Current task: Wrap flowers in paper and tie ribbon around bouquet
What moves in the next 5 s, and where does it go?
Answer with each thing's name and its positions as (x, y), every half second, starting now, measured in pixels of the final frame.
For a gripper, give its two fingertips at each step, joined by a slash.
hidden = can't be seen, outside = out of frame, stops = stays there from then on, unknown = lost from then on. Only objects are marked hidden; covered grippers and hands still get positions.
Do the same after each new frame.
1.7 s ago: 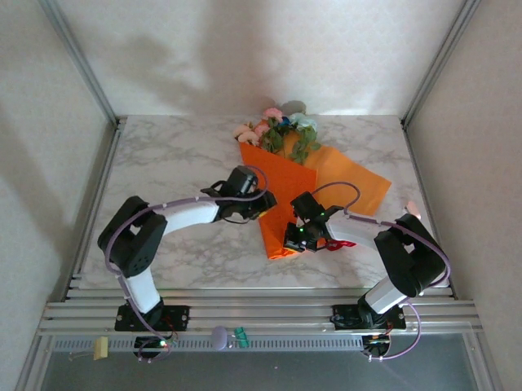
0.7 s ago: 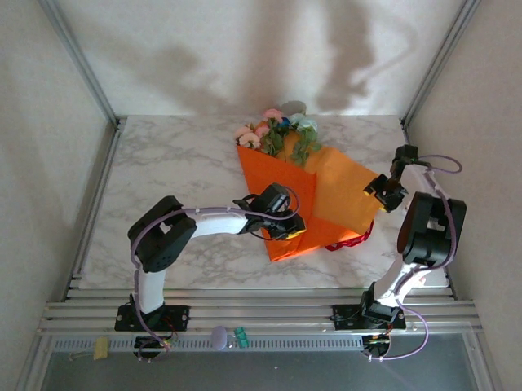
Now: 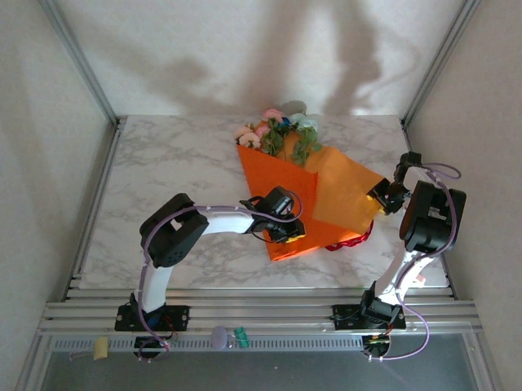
orange wrapping paper: (308, 193) (298, 191) (289, 188) (282, 187) (280, 187) (279, 187) (279, 187) (278, 188) stops
robot's left gripper: (298, 238)/(303, 235) (299, 237)/(304, 235) (299, 237)/(303, 235) (286, 231)/(296, 228) (269, 223)/(284, 216) (270, 222)/(282, 216) (285, 233)/(298, 227) (287, 238)/(289, 237) (282, 245)/(282, 244) stops
robot's right gripper: (370, 199)/(378, 208) (363, 173)/(363, 173) (302, 150)/(302, 150) (279, 155)/(279, 155) (268, 155)/(269, 155) (266, 157)/(267, 157) (265, 158)/(266, 158) (260, 164)/(260, 164) (260, 168)/(271, 172) (295, 211)/(306, 215) (293, 244)/(300, 249)

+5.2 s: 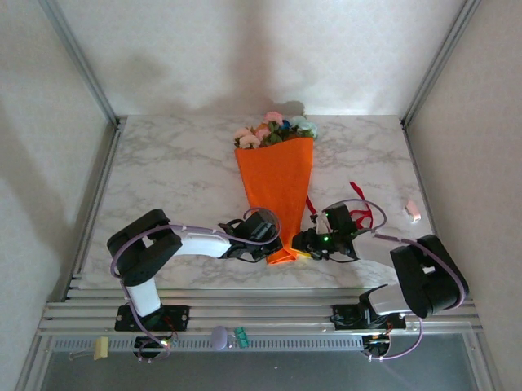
robot's right gripper: (290, 247)/(296, 251) (292, 246)/(294, 247) (291, 234)/(296, 236) (293, 223)/(300, 227) (296, 215)/(297, 216) (297, 201)/(298, 202) (299, 190)/(299, 191) (299, 178)/(299, 178) (297, 168)/(302, 173) (299, 160)/(304, 165) (303, 156)/(305, 158)

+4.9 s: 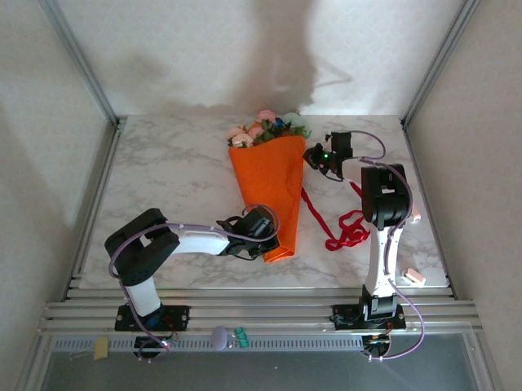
orange wrapping paper: (269, 189) (269, 190) (268, 192) (267, 193) (265, 192) (265, 191) (264, 190) (261, 185) stops
red ribbon: (346, 226) (346, 226) (346, 226) (346, 226) (346, 226) (346, 226) (346, 226) (343, 225) (326, 223) (313, 227) (306, 233)
robot's left gripper: (276, 244)/(276, 244) (275, 245)/(275, 245) (272, 248)/(272, 248) (270, 249)/(270, 249) (269, 248)/(269, 248) (267, 248)/(267, 248) (263, 242)/(263, 242) (256, 235)/(257, 235) stops
robot's right gripper: (303, 156)/(304, 157) (302, 154)/(308, 162) (302, 155)/(302, 156) (302, 148)/(302, 148) (302, 143)/(304, 145) (323, 152)/(328, 158) (312, 208)/(323, 212) (318, 213)/(318, 213) (273, 238)/(273, 238) (251, 268)/(251, 268) (234, 271)/(241, 265)

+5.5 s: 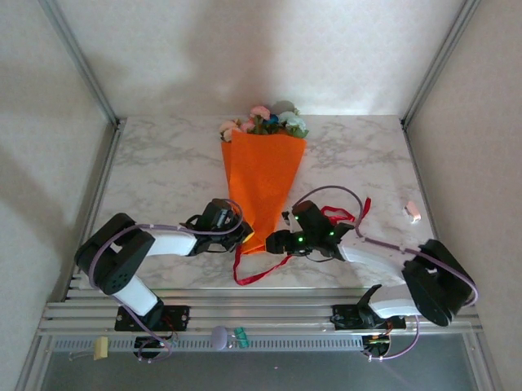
orange wrapping paper: (259, 182) (258, 184) (256, 185) (255, 185) (257, 184) (261, 182) (262, 176) (264, 170) (269, 178) stops
red ribbon: (300, 239) (300, 239) (299, 239) (299, 239) (300, 240) (302, 241) (301, 236) (295, 226) (285, 217) (282, 216) (281, 216)
robot's left gripper: (252, 232)/(252, 232) (248, 233)/(248, 233) (245, 236)/(245, 236) (245, 237)/(245, 237) (229, 232)/(238, 219) (233, 275)/(246, 269) (244, 264)/(244, 264) (194, 211)/(194, 211) (168, 186)/(177, 173) (209, 212)/(220, 196) (232, 208)/(237, 197)
robot's right gripper: (266, 247)/(279, 249) (260, 240)/(271, 246) (255, 237)/(264, 242) (256, 240)/(257, 241) (262, 238)/(262, 238) (267, 233)/(268, 233) (267, 231)/(268, 231) (266, 215)/(266, 216) (277, 229)/(277, 230) (278, 227)/(278, 228) (280, 226)/(281, 227)

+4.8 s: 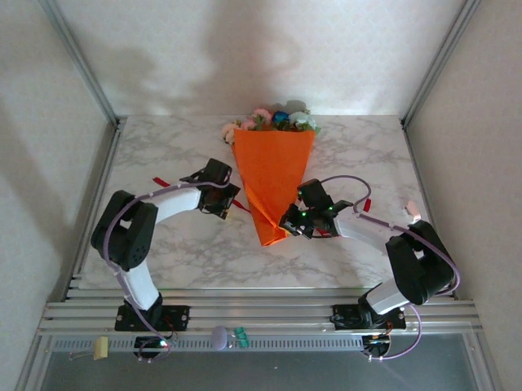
orange wrapping paper: (272, 177) (272, 176) (270, 182) (267, 190) stops
red ribbon: (281, 216) (281, 216) (265, 206) (260, 204) (259, 204) (259, 204) (259, 204) (259, 204) (259, 204) (260, 204) (266, 201)
robot's left gripper: (228, 210)/(236, 195) (231, 203)/(231, 203) (196, 183)/(196, 183) (200, 177)/(200, 177) (199, 177)/(199, 177) (198, 178)/(198, 178) (197, 179)/(197, 179) (197, 180)/(197, 180) (197, 180)/(197, 180) (197, 180)/(197, 180) (184, 173)/(184, 173)
robot's right gripper: (280, 226)/(281, 227) (281, 225)/(281, 225) (273, 231)/(273, 231) (263, 244)/(269, 247) (307, 219)/(317, 226) (299, 218)/(308, 221) (295, 213)/(303, 217) (293, 226)/(302, 225) (292, 228)/(302, 225) (297, 224)/(298, 224) (343, 170)/(344, 170)

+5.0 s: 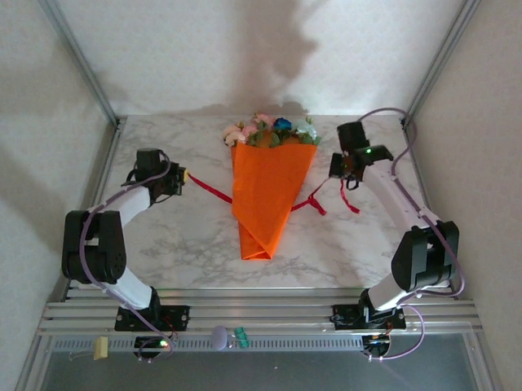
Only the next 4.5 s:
red ribbon: (266, 201) (261, 197) (271, 192) (277, 188) (278, 191) (277, 191) (277, 191) (276, 192) (272, 193) (267, 195)
robot's left gripper: (185, 173)/(185, 173) (162, 164)/(162, 164) (206, 152)/(206, 152) (293, 162)/(293, 162) (285, 169)/(304, 165) (238, 173)/(251, 164) (248, 174)/(256, 167) (261, 159)/(261, 159) (259, 166)/(269, 159) (245, 177)/(255, 169)
robot's right gripper: (343, 171)/(343, 171) (353, 168)/(353, 168) (357, 169)/(358, 169) (330, 192)/(330, 192) (326, 201)/(326, 201) (323, 203)/(323, 203) (322, 203)/(323, 203) (323, 204)/(324, 204) (301, 215)/(301, 215) (285, 214)/(285, 214)

